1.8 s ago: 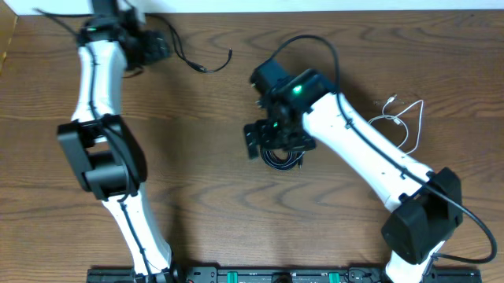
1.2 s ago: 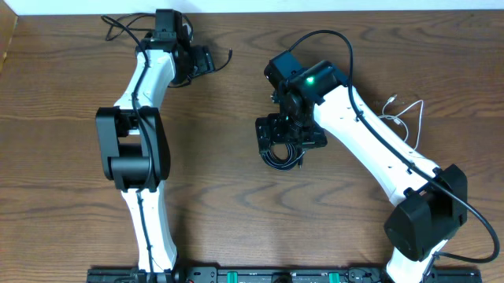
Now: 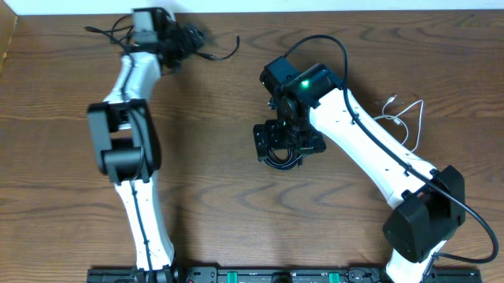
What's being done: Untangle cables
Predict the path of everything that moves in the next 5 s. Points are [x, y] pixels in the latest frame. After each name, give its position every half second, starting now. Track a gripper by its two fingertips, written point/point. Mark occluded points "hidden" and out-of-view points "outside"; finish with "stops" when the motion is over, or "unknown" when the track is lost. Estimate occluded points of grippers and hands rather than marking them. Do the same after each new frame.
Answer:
long black cable: [282, 150] [282, 150] [282, 150] [282, 150] [282, 150] [282, 150] [282, 150] [282, 150] [280, 144] [294, 130] [310, 126]
robot's left gripper: [184, 46]/[203, 32] [144, 31]/[177, 14] [209, 100]/[244, 91] [245, 135]/[277, 135] [255, 139]/[277, 138] [258, 141]/[277, 141] [266, 146]/[276, 146] [271, 145]/[272, 145] [272, 139]/[273, 139] [284, 116]/[285, 116] [307, 102]/[308, 102]
robot's right gripper: [259, 156]/[299, 154] [296, 132]/[338, 136] [346, 131]/[395, 137] [343, 125]/[392, 132] [339, 124]/[388, 131] [332, 124]/[379, 130] [329, 124]/[376, 130] [329, 124]/[376, 130] [330, 126]/[376, 131] [325, 120]/[370, 126] [317, 121]/[361, 128]

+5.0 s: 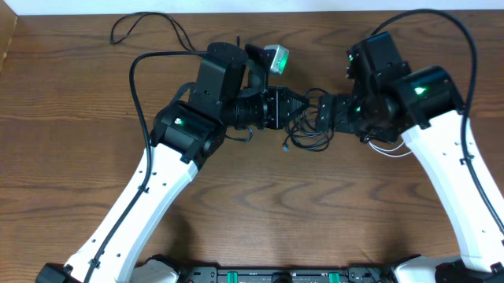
long black cable: [310, 126] [306, 130] [294, 135] [251, 144] [270, 152] [277, 146] [288, 115] [270, 114] [259, 114] [280, 136] [303, 169]
robot's left gripper: [307, 102]/[308, 102] [271, 97]/[272, 97] [208, 104]/[209, 104] [178, 107]/[179, 106] [253, 103]/[254, 103] [269, 90]/[270, 90] [286, 60]/[286, 61] [161, 36]/[161, 36] [121, 82]/[122, 81] [133, 111]/[134, 110] [148, 128]/[164, 118]
robot's right gripper: [317, 121]/[361, 128] [319, 148]/[360, 154] [341, 141]/[381, 156] [342, 138]/[382, 153] [306, 125]/[340, 138] [280, 133]/[315, 136] [294, 131]/[332, 138] [321, 149]/[359, 160] [335, 125]/[375, 138] [324, 116]/[362, 125] [338, 122]/[380, 135]

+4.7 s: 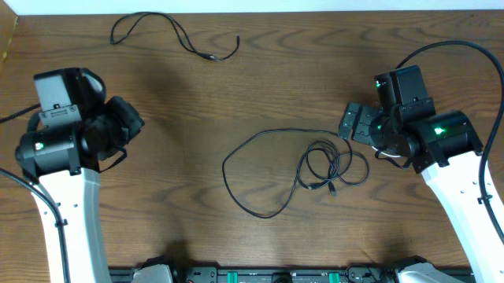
robot's left gripper: [134, 119]/[135, 118] [169, 146]/[201, 131] [204, 162]/[236, 156] [196, 174]/[229, 170] [199, 177]/[231, 171] [209, 171]/[239, 169] [219, 165]/[235, 165] [224, 169]/[225, 169] [231, 130]/[232, 130] [199, 169]/[232, 165] [204, 175]/[232, 170]
robot's right gripper: [342, 122]/[384, 134] [336, 123]/[377, 136] [334, 125]/[374, 138] [334, 127]/[374, 140] [330, 124]/[369, 137] [329, 126]/[368, 139] [329, 127]/[368, 140] [329, 130]/[369, 143] [303, 130]/[342, 137] [295, 133]/[334, 140] [297, 138]/[336, 144]

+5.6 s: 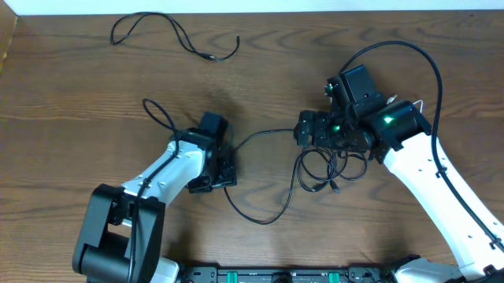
long black cable: [303, 171] [303, 171] [302, 171] [302, 166] [303, 161] [303, 161] [303, 162] [279, 148] [264, 130] [263, 132] [261, 137]
robot's left gripper: [206, 185]/[231, 181] [211, 185]/[228, 181] [217, 181]/[219, 180] [229, 144]/[230, 144] [215, 141]/[219, 141] [181, 148]/[210, 136] [151, 162]/[178, 141] [160, 166]/[188, 147] [193, 162]/[215, 140] [209, 143]/[225, 123] [215, 146]/[229, 125]
robot's right gripper: [295, 132]/[334, 138] [295, 133]/[334, 138] [295, 133]/[334, 139] [294, 135]/[333, 139] [277, 147]/[315, 146] [255, 184]/[293, 182] [255, 194]/[285, 198] [249, 169]/[249, 169] [250, 131]/[250, 131] [259, 131]/[259, 131] [240, 127]/[240, 127]

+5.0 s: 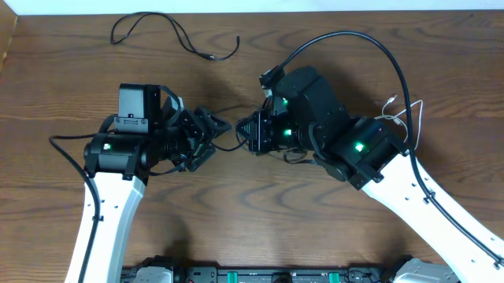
long black cable: [261, 137] [265, 134] [265, 131] [263, 131] [254, 141] [237, 164] [231, 164] [225, 148] [223, 123] [227, 106] [222, 127]
robot's left gripper: [215, 146]/[229, 125] [215, 144]/[227, 126] [219, 143]/[227, 129] [222, 137]/[223, 135] [207, 126]/[208, 126] [233, 103]/[235, 104] [232, 84]/[234, 85] [197, 87]/[199, 87] [208, 60]/[210, 60] [196, 71]/[198, 70] [160, 93]/[162, 93]
robot's right gripper: [240, 127]/[240, 127] [244, 126]/[244, 126] [239, 123]/[239, 123] [247, 132]/[247, 132] [273, 128]/[301, 132] [258, 118]/[290, 122] [249, 155]/[275, 155] [271, 129]/[304, 132] [242, 138]/[280, 137] [227, 145]/[259, 149] [303, 140]/[334, 149]

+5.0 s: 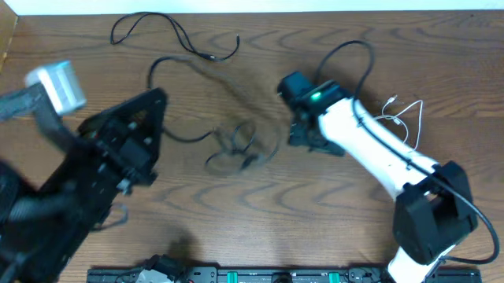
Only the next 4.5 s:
long black cable: [222, 127] [165, 186] [221, 134] [228, 147] [223, 140] [224, 140] [237, 140] [249, 119] [196, 144] [132, 178]
robot's left gripper: [160, 93]/[162, 93] [164, 79]/[166, 79] [186, 75]/[188, 75] [193, 72]/[194, 72] [189, 60]/[191, 59] [194, 56]/[195, 56] [192, 64]/[193, 63] [114, 94]/[116, 93] [81, 112]/[82, 111] [81, 96]/[83, 94]
robot's right gripper: [303, 140]/[334, 149] [244, 124]/[277, 124] [229, 122]/[264, 123] [226, 118]/[263, 119] [213, 133]/[249, 132] [203, 151]/[238, 152] [249, 160]/[249, 160] [349, 118]/[349, 118] [443, 125]/[444, 126] [413, 107]/[420, 113]

